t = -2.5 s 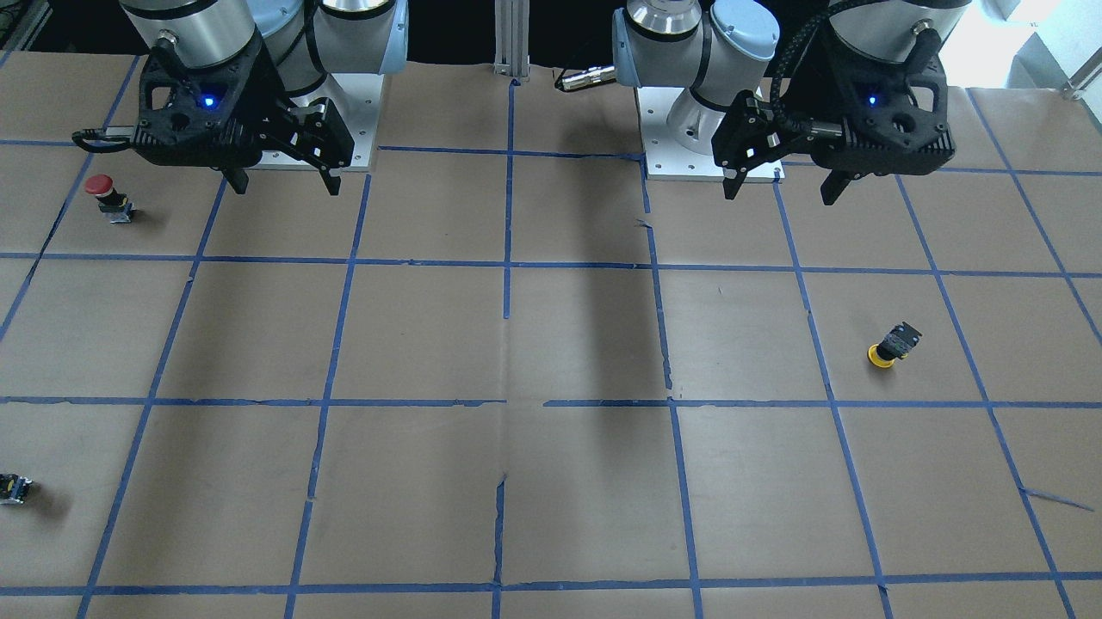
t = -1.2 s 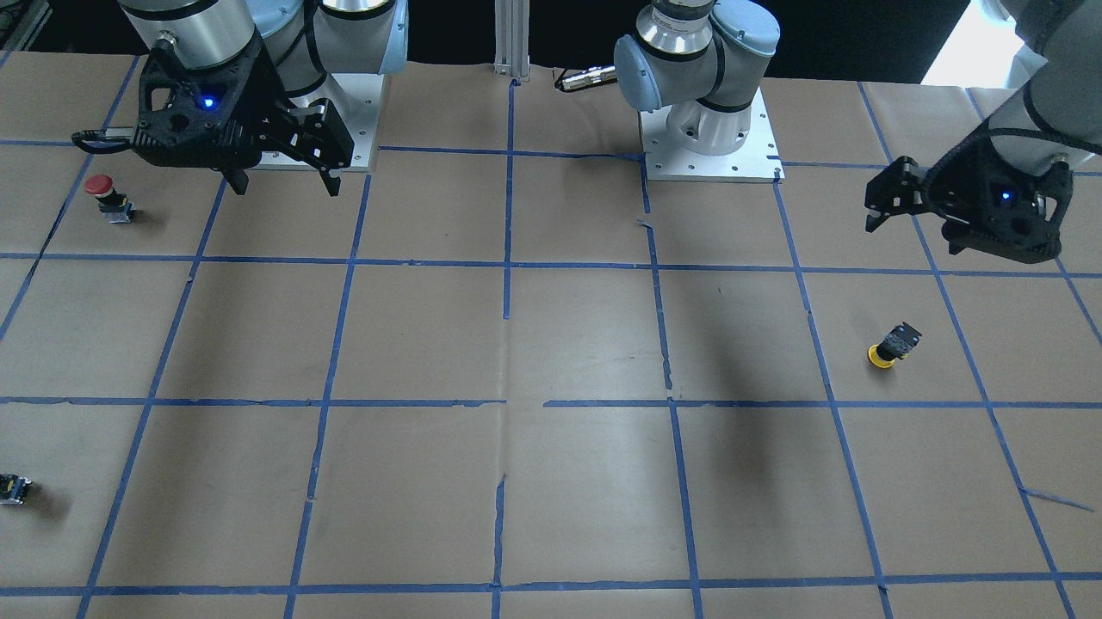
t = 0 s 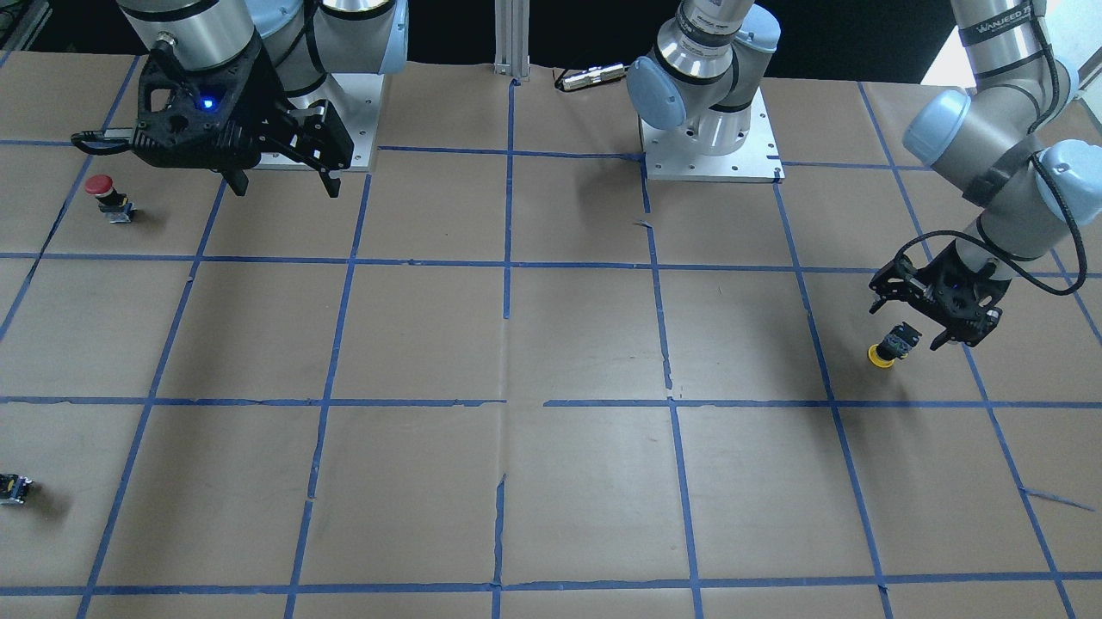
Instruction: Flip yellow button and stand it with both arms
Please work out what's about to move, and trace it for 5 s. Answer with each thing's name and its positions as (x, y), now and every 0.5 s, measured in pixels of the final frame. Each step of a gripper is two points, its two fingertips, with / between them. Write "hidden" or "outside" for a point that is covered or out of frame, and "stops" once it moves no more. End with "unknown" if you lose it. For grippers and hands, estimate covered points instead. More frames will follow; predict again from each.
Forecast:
yellow push button with dark body: (894, 346) (894, 346) (894, 346) (894, 346) (837, 328) (754, 303) (672, 277) (599, 224) (532, 155) (475, 96) (474, 96)
robot's left gripper: (928, 344)/(873, 312) (930, 355)/(876, 322) (928, 361)/(875, 327) (919, 357)/(879, 330) (909, 346)/(885, 330) (842, 320)/(820, 304) (711, 286)/(690, 270) (589, 219)/(574, 197) (515, 135)/(505, 103) (491, 108)/(483, 71) (489, 108)/(482, 70)
robot's right gripper: (332, 190)/(248, 189) (333, 189)/(249, 188) (334, 189)/(250, 188) (334, 189)/(250, 188) (333, 190)/(250, 189) (320, 195)/(236, 193) (246, 220)/(177, 213) (290, 204)/(249, 209) (317, 165)/(323, 180) (358, 119)/(368, 123) (427, 93)/(422, 97)

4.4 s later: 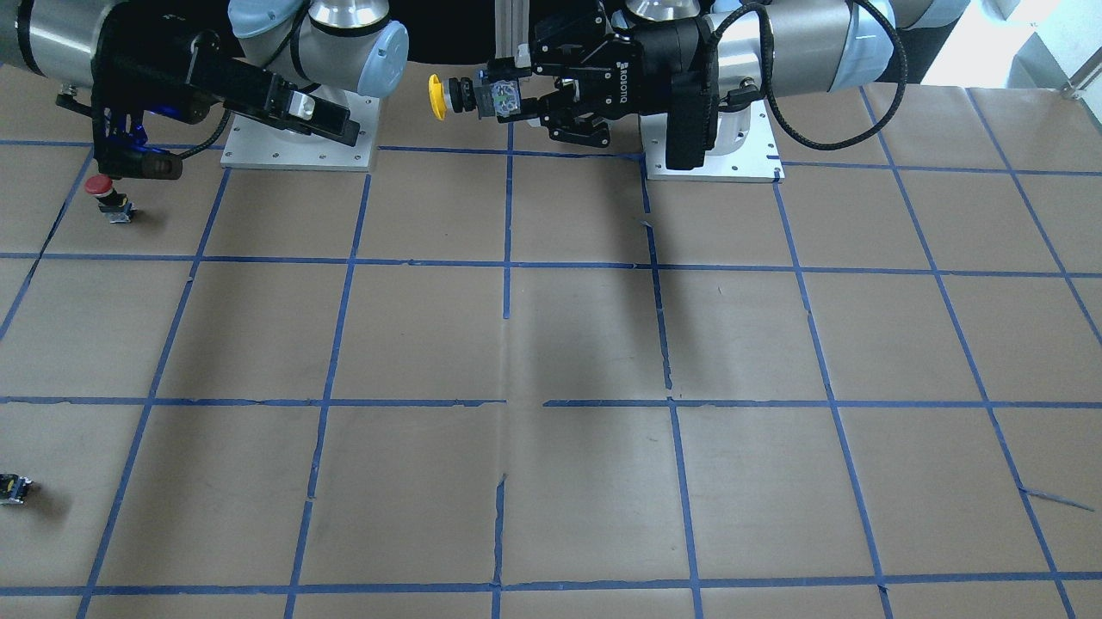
yellow push button with dark body: (475, 96) (474, 96) (472, 95) (453, 105) (416, 125) (379, 144) (321, 175) (239, 219) (155, 255) (81, 282) (48, 301)
robot's left gripper: (491, 108)/(484, 71) (490, 109)/(482, 71) (489, 107)/(482, 69) (489, 107)/(482, 69) (495, 118)/(485, 61) (508, 130)/(493, 55) (558, 194)/(532, 139) (619, 241)/(576, 207) (712, 246)/(649, 228) (768, 237)/(685, 228) (779, 235)/(693, 223)
robot's right gripper: (354, 121)/(365, 127) (415, 98)/(413, 101) (451, 85)/(441, 94) (459, 84)/(451, 92) (459, 86)/(452, 92) (416, 104)/(407, 111) (300, 174)/(279, 181) (236, 216)/(208, 228) (156, 245)/(128, 263) (92, 274)/(71, 298) (47, 289)/(38, 312)

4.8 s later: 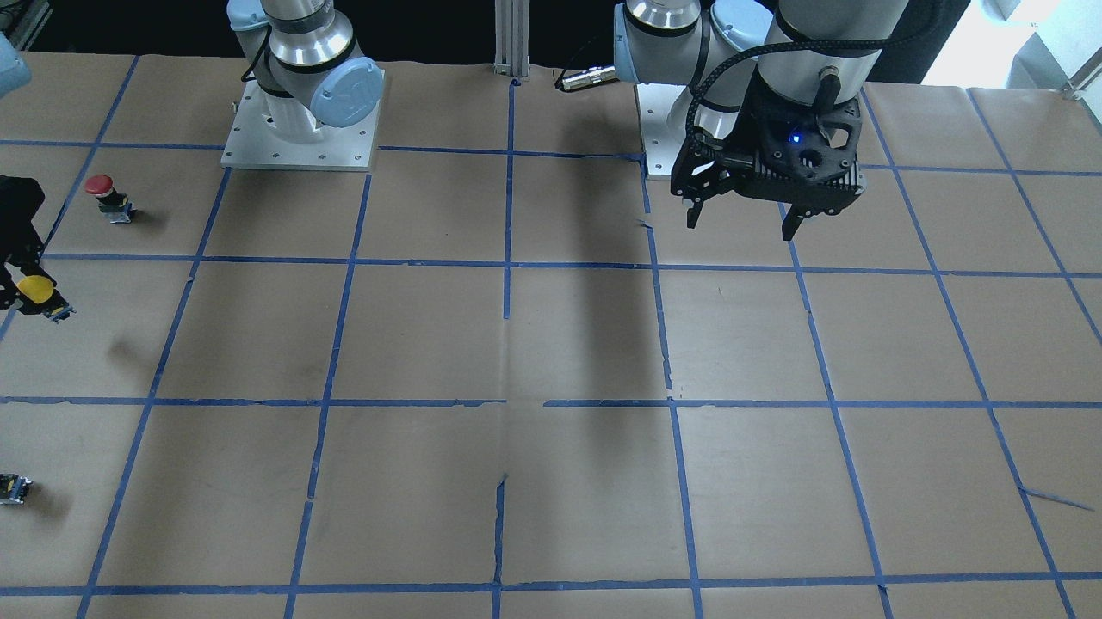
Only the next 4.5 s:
yellow push button with dark body: (45, 297) (55, 307) (64, 316) stops
robot's left gripper: (781, 235)/(695, 224) (785, 238)/(699, 226) (793, 240)/(707, 228) (796, 238)/(710, 225) (810, 239)/(723, 227) (812, 240)/(725, 229) (814, 242)/(726, 231) (800, 237)/(714, 224) (798, 234)/(712, 220) (799, 229)/(713, 215)
robot's right gripper: (54, 289)/(40, 312) (58, 301)/(56, 319) (63, 306)/(61, 324) (70, 305)/(66, 331) (28, 295)/(13, 334) outside (25, 255)/outside (198, 249)/(159, 318) (267, 241)/(198, 295) (305, 238)/(214, 272)

